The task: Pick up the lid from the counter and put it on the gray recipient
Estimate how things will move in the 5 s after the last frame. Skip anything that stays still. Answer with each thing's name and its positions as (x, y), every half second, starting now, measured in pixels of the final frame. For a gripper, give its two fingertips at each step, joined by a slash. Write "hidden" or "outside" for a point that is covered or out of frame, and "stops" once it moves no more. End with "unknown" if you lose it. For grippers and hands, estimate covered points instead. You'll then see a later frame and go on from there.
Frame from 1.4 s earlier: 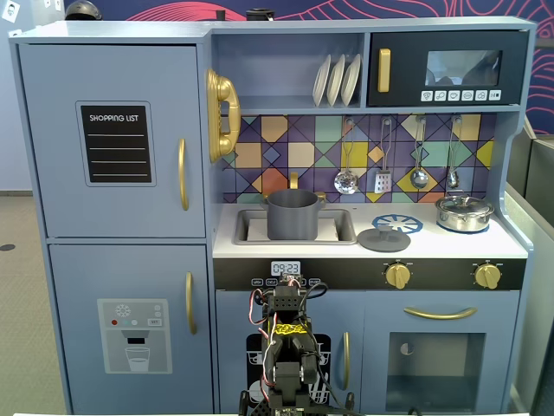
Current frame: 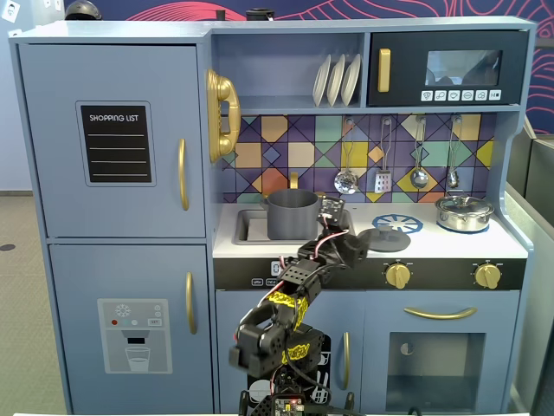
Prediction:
gray round lid: (384, 239) (384, 239) (384, 239) (385, 239) (390, 236) (335, 185) (313, 187) (295, 190) (294, 196) stops
black robot gripper: (345, 250)/(358, 250) (366, 240)/(383, 238) (377, 234)/(395, 232) (383, 232)/(391, 232) (384, 227)/(392, 227) (330, 177)/(338, 177) (309, 179)/(316, 179) (291, 182)/(299, 182) (289, 188)/(300, 188) (285, 190)/(306, 189) (280, 198)/(297, 198)

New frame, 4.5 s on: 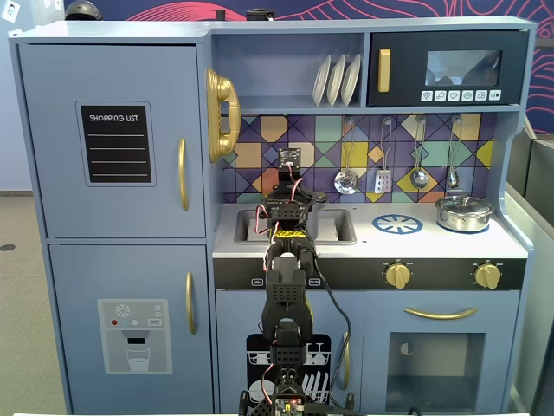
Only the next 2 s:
black robot gripper: (285, 190)/(306, 189) (280, 198)/(297, 198) (289, 287)/(297, 287) (291, 306)/(298, 306) (290, 306)/(297, 306)

